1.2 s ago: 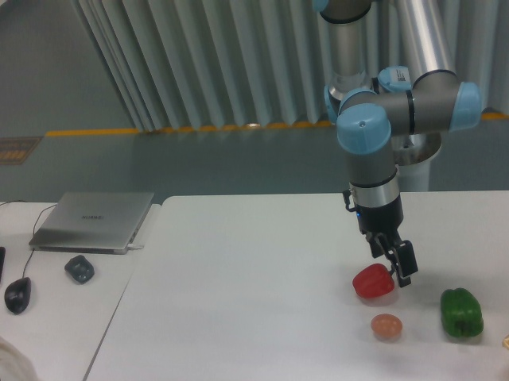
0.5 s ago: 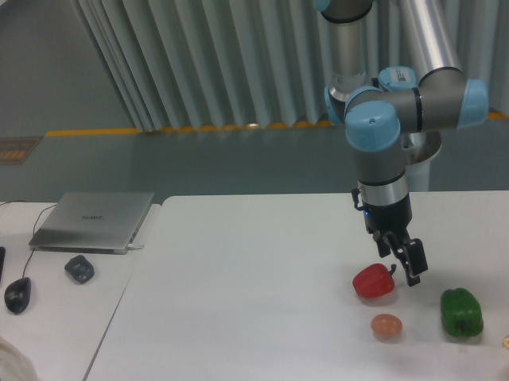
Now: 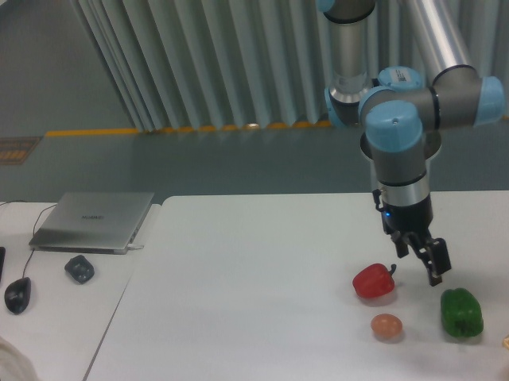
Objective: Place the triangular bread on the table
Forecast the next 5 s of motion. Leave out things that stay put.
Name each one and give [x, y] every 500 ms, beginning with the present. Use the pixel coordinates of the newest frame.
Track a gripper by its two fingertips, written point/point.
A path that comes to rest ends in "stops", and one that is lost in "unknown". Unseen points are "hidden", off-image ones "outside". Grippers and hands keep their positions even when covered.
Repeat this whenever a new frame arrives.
gripper: [430, 280]/[401, 255] [490, 274]/[459, 247] outside outside outside outside outside outside outside outside outside

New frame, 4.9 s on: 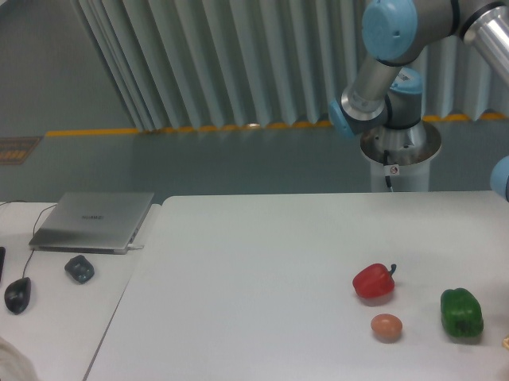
triangular golden bread: hidden hidden hidden hidden hidden hidden [490, 264] [477, 261] [461, 263] [454, 271] [452, 275]
gripper: outside outside outside outside outside outside outside [487, 249]/[478, 241] [475, 250]/[467, 241] [467, 265]/[453, 248] [471, 274]/[445, 243]

